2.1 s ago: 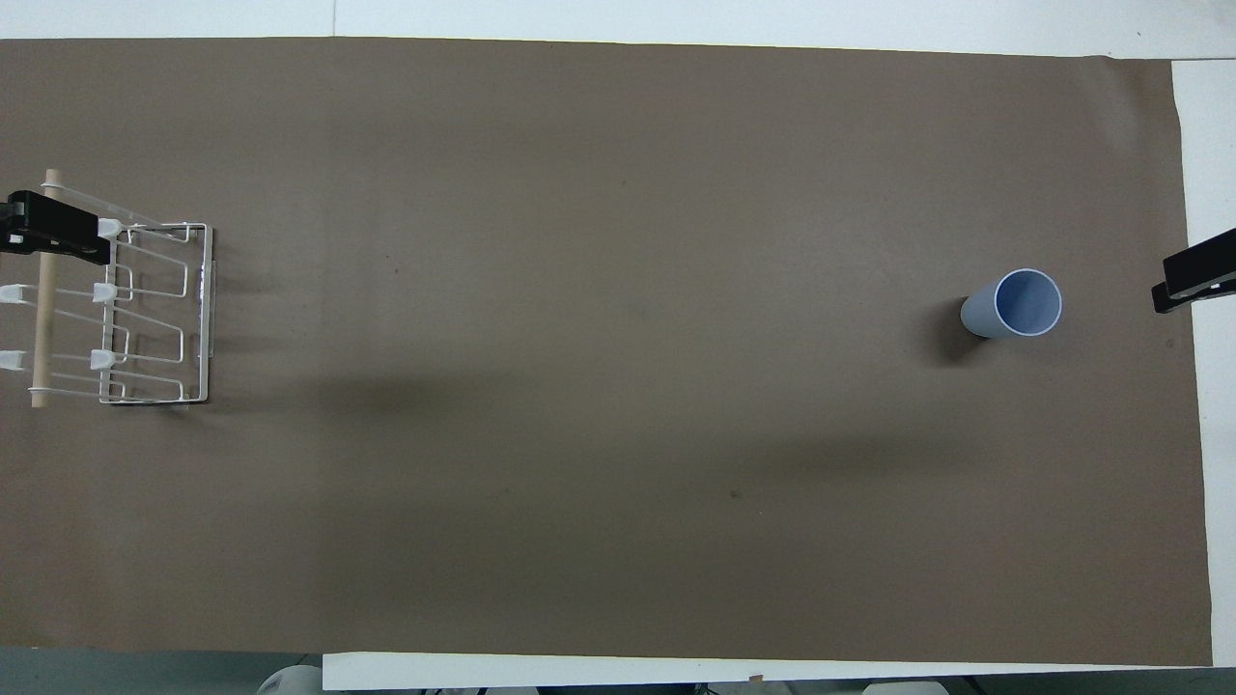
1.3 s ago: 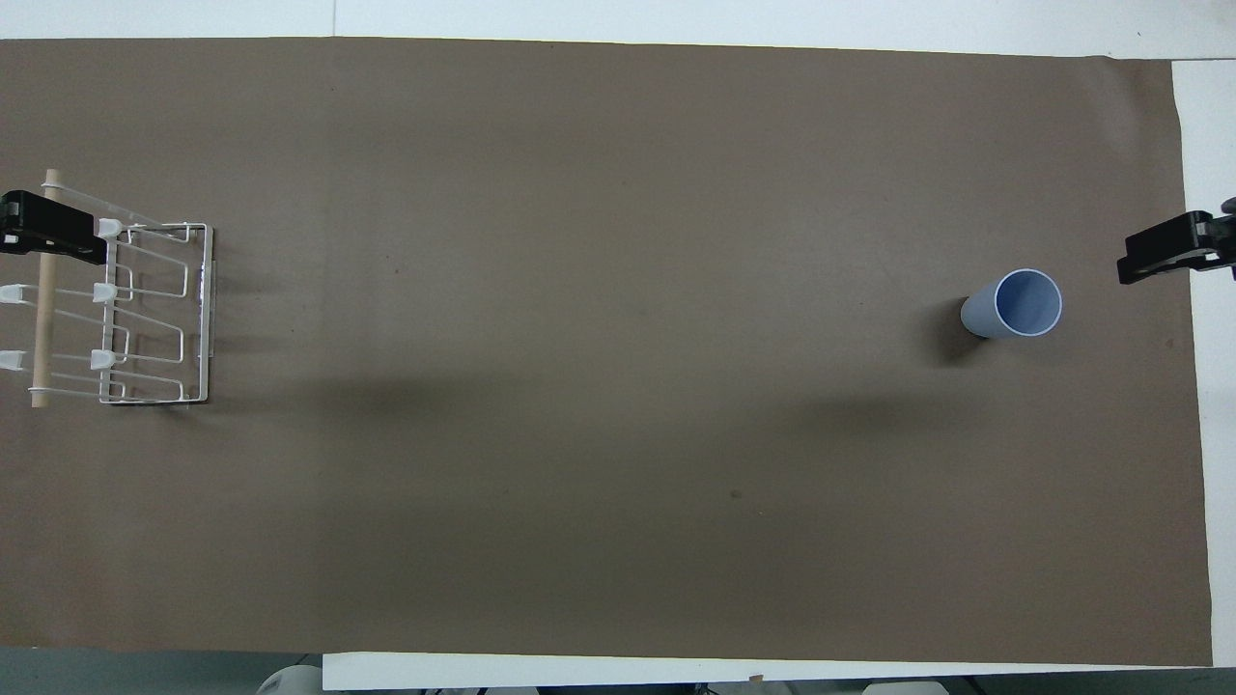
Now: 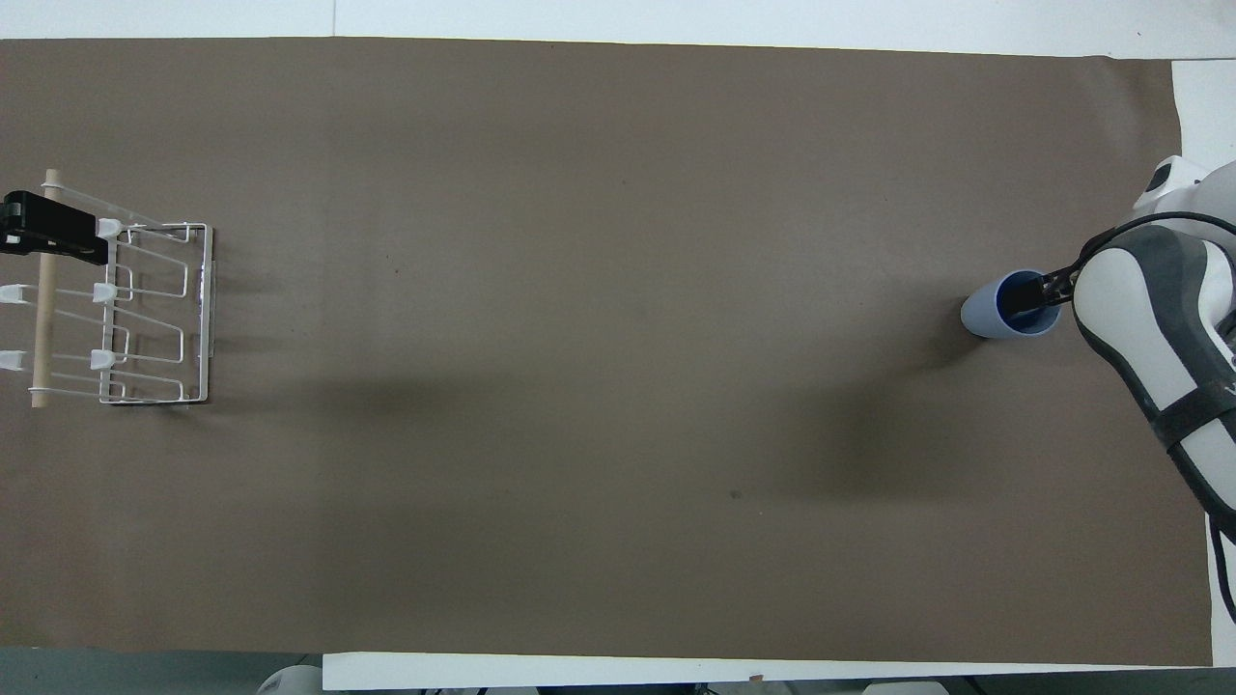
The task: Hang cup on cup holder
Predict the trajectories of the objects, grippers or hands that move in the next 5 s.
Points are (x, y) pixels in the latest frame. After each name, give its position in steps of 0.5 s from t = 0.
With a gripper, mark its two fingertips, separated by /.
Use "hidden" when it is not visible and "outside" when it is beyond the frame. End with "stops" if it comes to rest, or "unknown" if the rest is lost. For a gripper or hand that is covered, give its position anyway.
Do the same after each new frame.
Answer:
blue plastic cup: (1012, 305) (1011, 305) (981, 291) (786, 266) (621, 246) (511, 240) (496, 247) stops
robot's left gripper: (93, 251)/outside (94, 251)/outside (94, 251)/outside (94, 251)/outside (93, 252)/outside (93, 272)/outside (282, 248)/(212, 319) (378, 204)/(363, 305) (436, 210)/(438, 311) (464, 197)/(475, 294) (487, 210)/(497, 286)
robot's right gripper: (1068, 288)/(1006, 305) (1037, 301)/(1017, 306) (1012, 287)/(1009, 288) (807, 278)/(804, 277) (647, 272)/(645, 269) (538, 272)/(536, 269) (522, 280)/(520, 277) stops

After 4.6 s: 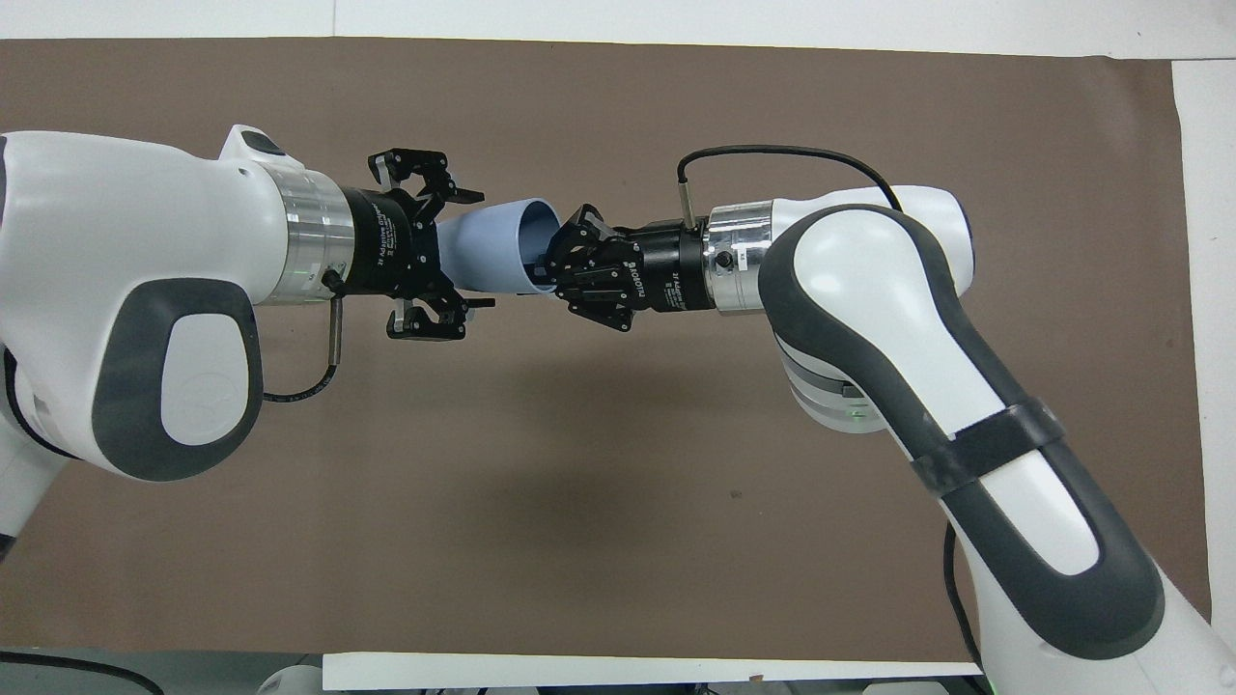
blue plastic cup: (491, 249) (496, 247) (478, 249) (351, 249) (194, 226) (52, 162) hidden (54, 187) hidden hidden (149, 243)
robot's left gripper: (473, 199)/(483, 295) (488, 210)/(497, 286) (467, 213)/(475, 287) (337, 212)/(339, 283) (141, 179)/(129, 250) (24, 124)/outside (33, 119)/outside (62, 162)/(32, 222) (82, 170)/(52, 228) (108, 178)/(66, 248) (117, 135)/(62, 205)
robot's right gripper: (518, 282)/(516, 278) (519, 279)/(518, 276) (531, 284)/(515, 254) (694, 259)/(640, 211) (918, 252)/(847, 228) (1135, 265)/(1032, 251) outside/(1131, 294) outside/(1133, 307) outside/(1124, 312) stops

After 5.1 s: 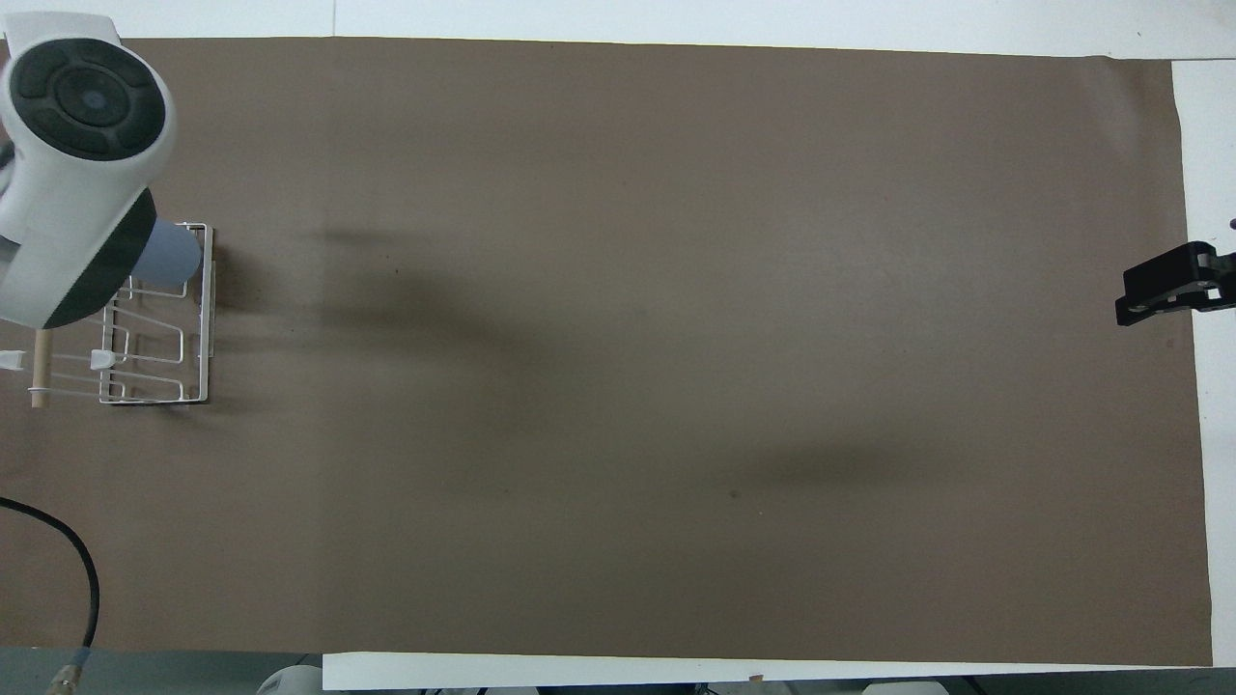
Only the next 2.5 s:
robot's left gripper: (119, 129)/(62, 201) (159, 157)/(85, 217) (131, 228)/(25, 246) (81, 237)/outside (71, 234)/outside (69, 244)/outside

